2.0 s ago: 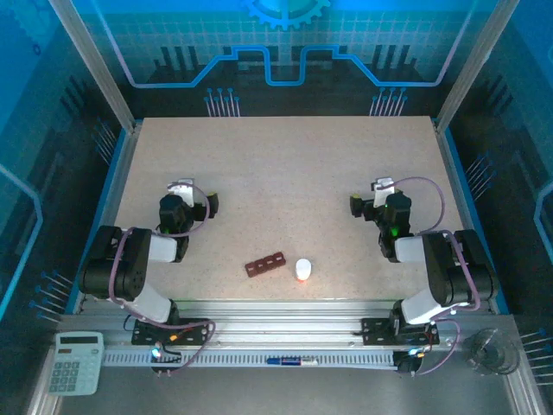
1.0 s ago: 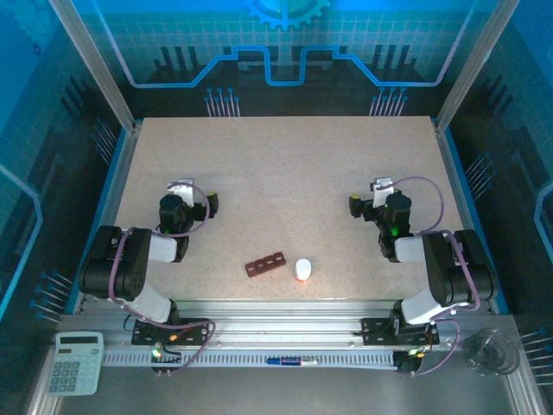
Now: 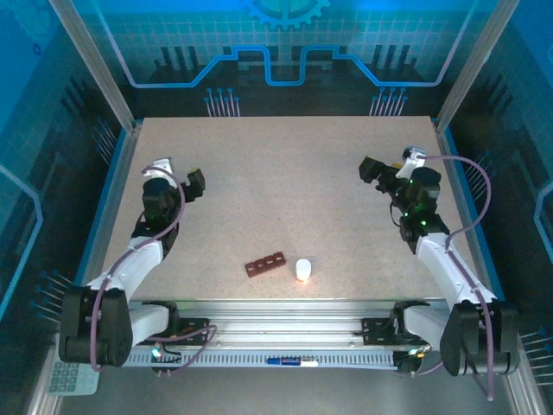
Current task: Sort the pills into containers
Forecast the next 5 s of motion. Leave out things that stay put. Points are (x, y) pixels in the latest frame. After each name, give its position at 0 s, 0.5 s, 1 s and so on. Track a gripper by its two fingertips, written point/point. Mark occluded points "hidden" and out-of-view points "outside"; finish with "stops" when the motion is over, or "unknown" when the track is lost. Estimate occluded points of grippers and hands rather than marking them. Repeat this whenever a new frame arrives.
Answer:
dark red pill organizer: (265, 264) (265, 264) (265, 264) (265, 262) (265, 256) (265, 253) (265, 253) (265, 253) (264, 253) (262, 243) (259, 210)
robot's left gripper: (164, 178)/(194, 172) (180, 198)/(203, 183) (179, 193)/(203, 177) (182, 195)/(205, 180) (182, 195)/(206, 179) (186, 196)/(208, 179) (192, 199)/(213, 182) (194, 199)/(214, 182) (194, 199)/(214, 182) (197, 199)/(214, 180) (222, 200)/(234, 183)
robot's right gripper: (366, 158)/(391, 165) (280, 219)/(303, 205) (265, 272)/(276, 241) (258, 277)/(265, 247) (256, 260)/(267, 232) (255, 255)/(266, 231) (264, 257)/(275, 237) (267, 263)/(276, 246) (269, 263)/(276, 250) (266, 258)/(271, 249) (257, 220)/(265, 213)

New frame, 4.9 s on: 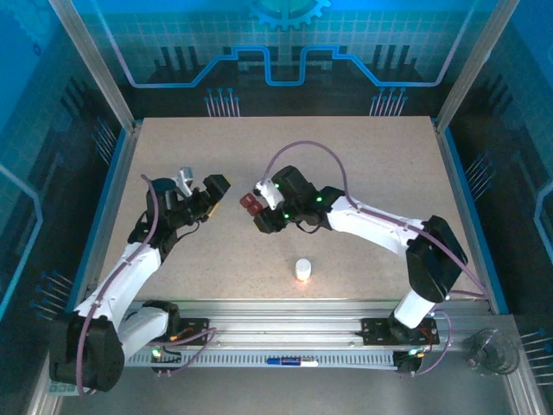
dark red pill organizer: (258, 211) (260, 207) (260, 207) (259, 209) (258, 210) (258, 214) (264, 216) (273, 219) (279, 220) (281, 220) (284, 216)
robot's left gripper: (218, 200)/(230, 183) (238, 201)/(249, 186) (240, 199)/(251, 184) (243, 200)/(253, 185) (245, 201)/(256, 186) (252, 196)/(261, 181) (227, 191)/(238, 174) (215, 200)/(227, 180) (216, 201)/(228, 181) (217, 203)/(231, 183) (222, 197)/(242, 181)
robot's right gripper: (258, 223)/(265, 216) (258, 217)/(266, 211) (258, 219)/(266, 214) (257, 221)/(265, 217) (257, 222)/(265, 218) (256, 225)/(264, 220) (265, 223)/(273, 218) (276, 224)/(282, 217) (282, 232)/(287, 223) (286, 232)/(296, 218) (303, 222)/(316, 211)

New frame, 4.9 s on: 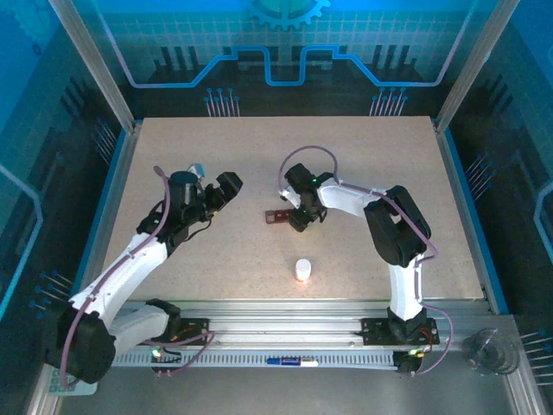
robot's left gripper: (221, 199)/(239, 182) (233, 195)/(260, 188) (236, 205)/(265, 211) (241, 212)/(268, 223) (242, 214)/(267, 225) (237, 202)/(264, 212) (238, 199)/(264, 208) (243, 193)/(270, 198) (235, 179)/(263, 172) (227, 196)/(251, 176) (238, 188)/(259, 162)
robot's right gripper: (299, 224)/(311, 212) (296, 206)/(311, 200) (291, 210)/(307, 206) (291, 212)/(306, 208) (290, 213)/(305, 208) (289, 213)/(304, 209) (289, 213)/(304, 209) (290, 213)/(306, 209) (295, 201)/(312, 195) (293, 244)/(310, 234) (297, 264)/(314, 254)

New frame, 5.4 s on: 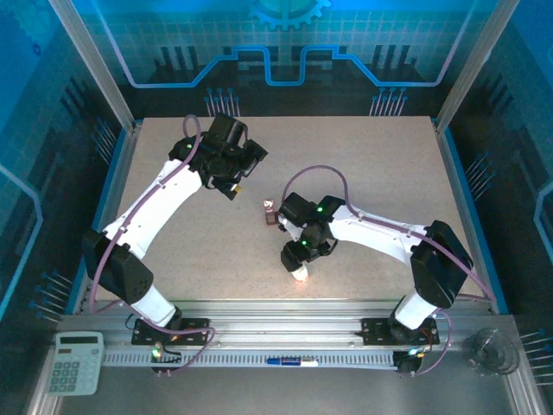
white pill bottle with orange label: (299, 271) (305, 266) (311, 259) (317, 253) (317, 253) (316, 254) (314, 254) (312, 247) (316, 211) (318, 191) (314, 191)
robot's left gripper: (241, 187)/(261, 160) (245, 183)/(264, 156) (247, 181)/(266, 153) (251, 178)/(270, 151) (253, 175)/(273, 149) (253, 180)/(273, 154) (251, 190)/(272, 166) (243, 197)/(266, 179) (246, 183)/(274, 182) (257, 185)/(280, 197) (274, 196)/(289, 213)
robot's right gripper: (291, 267)/(307, 258) (294, 268)/(312, 257) (304, 259)/(322, 252) (305, 248)/(324, 244) (306, 254)/(323, 248) (310, 254)/(322, 250) (310, 257)/(322, 253) (310, 249)/(319, 245) (314, 213)/(323, 211) (319, 187)/(328, 186) (315, 192)/(323, 191)

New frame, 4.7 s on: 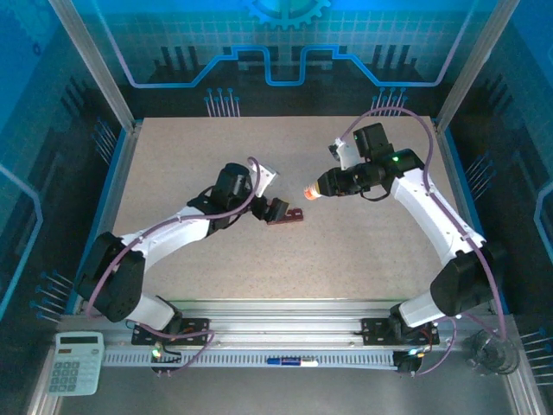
white pill bottle with orange label: (317, 188) (312, 192) (306, 196) (301, 199) (297, 202) (297, 202) (295, 203) (294, 203) (292, 196) stops
robot's left gripper: (266, 188)/(286, 204) (275, 198)/(290, 216) (279, 197)/(292, 215) (284, 199)/(295, 216) (286, 199)/(296, 214) (288, 200)/(296, 213) (287, 199)/(297, 214) (288, 202)/(296, 214) (286, 198)/(293, 209) stops
robot's right gripper: (319, 189)/(327, 188) (314, 192)/(322, 191) (311, 190)/(318, 189) (305, 196)/(311, 196) (302, 200)/(307, 200) (301, 199)/(306, 200) (299, 201)/(303, 202) (298, 201)/(302, 202) (304, 196)/(314, 198) (316, 183)/(327, 190) (298, 175)/(312, 183)

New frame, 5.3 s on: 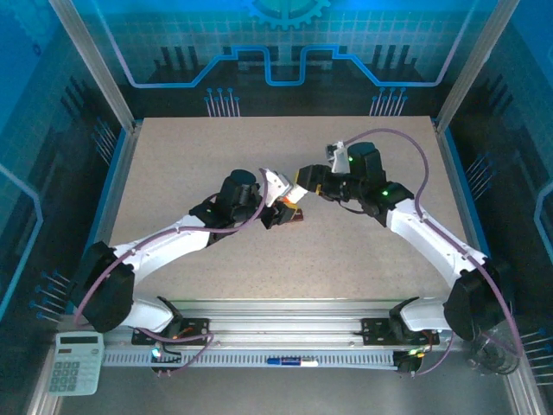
robot's right gripper: (295, 178)/(306, 184) (294, 178)/(300, 179) (300, 174)/(309, 174) (304, 167)/(317, 175) (293, 174)/(302, 179) (298, 179)/(303, 178) (309, 171)/(318, 175) (298, 171)/(310, 178) (296, 175)/(302, 178) (300, 183)/(305, 181) (310, 171)/(321, 178)

